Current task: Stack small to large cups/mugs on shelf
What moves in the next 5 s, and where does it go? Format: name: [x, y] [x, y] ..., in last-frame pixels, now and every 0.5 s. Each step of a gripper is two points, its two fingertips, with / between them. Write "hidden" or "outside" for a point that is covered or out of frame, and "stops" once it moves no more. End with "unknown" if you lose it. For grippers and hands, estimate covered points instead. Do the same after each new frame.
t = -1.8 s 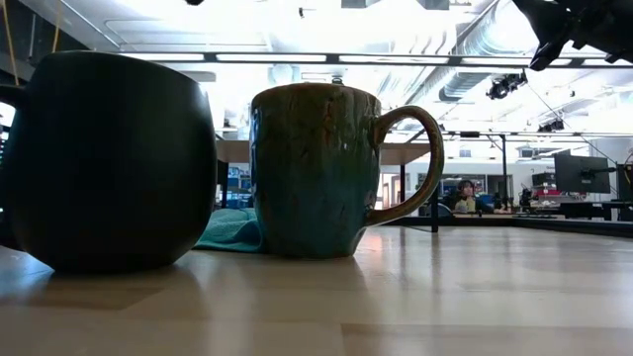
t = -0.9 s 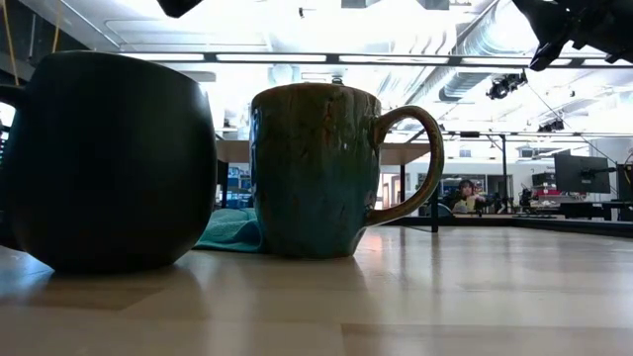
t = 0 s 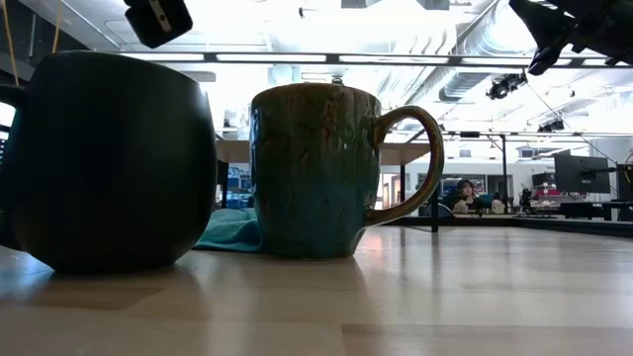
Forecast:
black mug: [103, 162] [103, 162] [103, 162] [103, 162] [103, 162] [105, 162] [110, 157] [114, 145] [119, 133] [103, 152] [91, 161]
robot's left gripper: outside [139, 1]/outside [169, 74]/[160, 49] [176, 104]/[169, 83] [187, 102]/[174, 85] [197, 127]/[181, 115] [193, 137]/[189, 134] [187, 145]/[187, 144] [189, 128]/[188, 127] [152, 146]/[152, 146] [146, 147]/[146, 147]
robot's right gripper: outside/[511, 1] outside/[507, 9] outside/[504, 15] [516, 0]/[504, 17] [516, 0]/[504, 17] outside/[504, 15] [516, 0]/[504, 17] [513, 7]/[501, 23] stops

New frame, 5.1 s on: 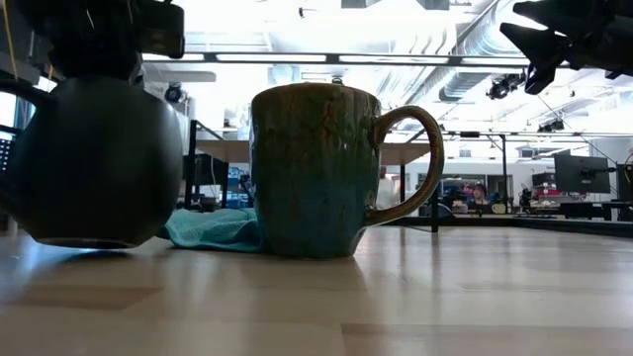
black mug: [89, 163] [92, 165] [95, 167] [93, 168] [89, 170] [85, 171] [81, 170] [82, 167] [94, 166] [105, 146] [95, 152]
robot's left gripper: [146, 149]/[145, 149] [147, 151]/[147, 151] [146, 155]/[145, 153] [146, 152]/[146, 151] [144, 150]/[143, 149] [127, 154]/[122, 147] [131, 154]/[127, 147] [132, 157]/[132, 157] [126, 162]/[126, 162] [135, 132]/[135, 132] [107, 137]/[107, 137]

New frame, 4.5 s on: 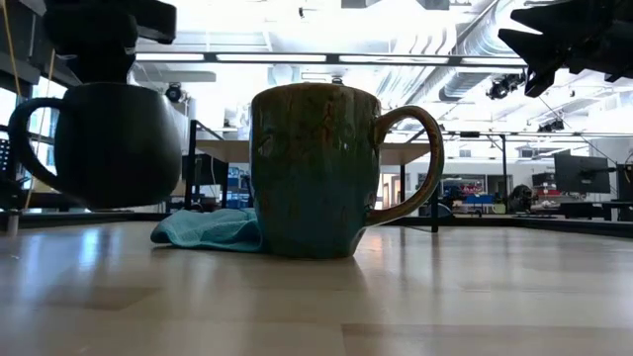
black mug: [105, 146] [95, 152] [85, 157] [77, 162] [79, 164] [83, 171] [85, 178] [85, 179] [89, 179] [102, 179] [115, 180]
robot's left gripper: [135, 132]/[135, 132] [107, 137]/[107, 137] [85, 147]/[85, 147] [98, 147]/[99, 147] [103, 148]/[104, 148] [108, 158]/[109, 158] [109, 159]/[112, 159] [112, 154]/[115, 154] [145, 139]/[133, 138] [138, 153]/[135, 153] [146, 151]/[141, 148]
robot's right gripper: [510, 16]/[499, 32] [510, 17]/[498, 32] [509, 17]/[498, 33] [509, 17]/[498, 33] [510, 17]/[498, 33] [509, 20]/[498, 36] [509, 22]/[498, 38] [509, 23]/[498, 38] [509, 24]/[498, 39] [509, 26]/[498, 42] [508, 29]/[497, 45]

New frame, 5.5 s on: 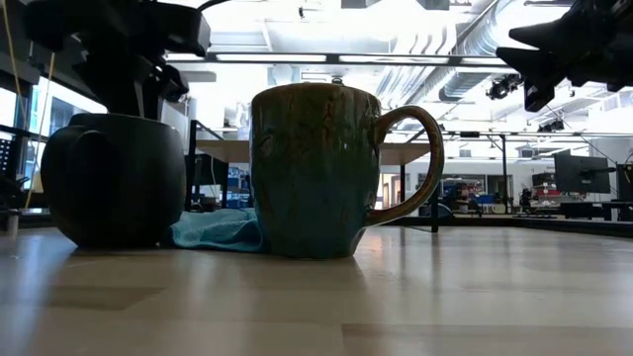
black mug: [114, 180] [113, 180] [112, 180] [113, 180] [109, 180] [93, 176] [82, 162] [111, 112] [174, 56] [228, 39] [271, 38]
robot's left gripper: [158, 148]/[147, 145] [164, 146]/[152, 143] [169, 145]/[156, 143] [169, 145]/[155, 143] [160, 158]/[145, 156] [157, 158]/[155, 158] [143, 160]/[143, 160] [162, 110]/[162, 110] [205, 55]/[205, 55] [242, 35]/[242, 35] [279, 35]/[279, 35]

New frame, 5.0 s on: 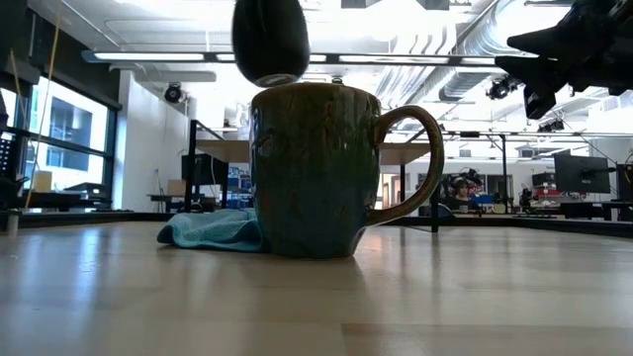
black mug: [271, 38] [286, 49] [300, 61] [315, 73] [296, 63] [277, 53] [245, 62] [206, 84] [166, 106] [141, 126] [125, 144]
robot's left gripper: [279, 35]/[279, 35] [299, 38]/[299, 38] [306, 60]/[306, 60] [311, 59]/[311, 59] [282, 64]/[282, 64] [282, 43]/[282, 43] [256, 65]/[256, 65] [248, 73]/[248, 73] [196, 94]/[196, 94] [156, 136]/[156, 136] [161, 146]/[161, 146]
robot's right gripper: [506, 43]/[495, 60] [505, 47]/[495, 63] [504, 50]/[494, 66] [504, 55]/[494, 71] [504, 58]/[494, 74] [504, 59]/[494, 75] [508, 61]/[497, 77] stops

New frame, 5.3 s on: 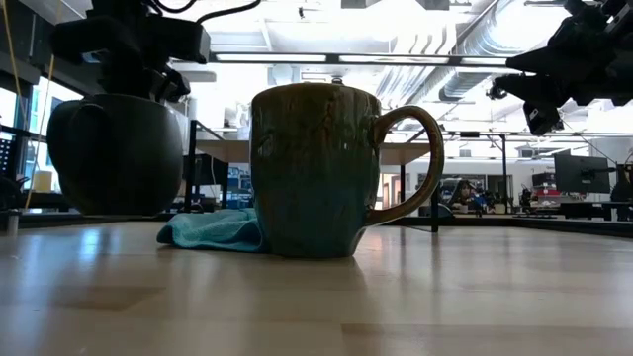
black mug: [116, 155] [111, 170] [108, 180] [107, 181] stops
robot's left gripper: [162, 145]/[162, 145] [156, 157]/[156, 157] [154, 166]/[154, 166] [162, 156]/[155, 155] [154, 158]/[147, 155] [163, 116]/[156, 111] [122, 97]/[109, 86] [113, 128]/[97, 121] [112, 136]/[100, 131] [104, 135]/[104, 135] [109, 126]/[109, 126]

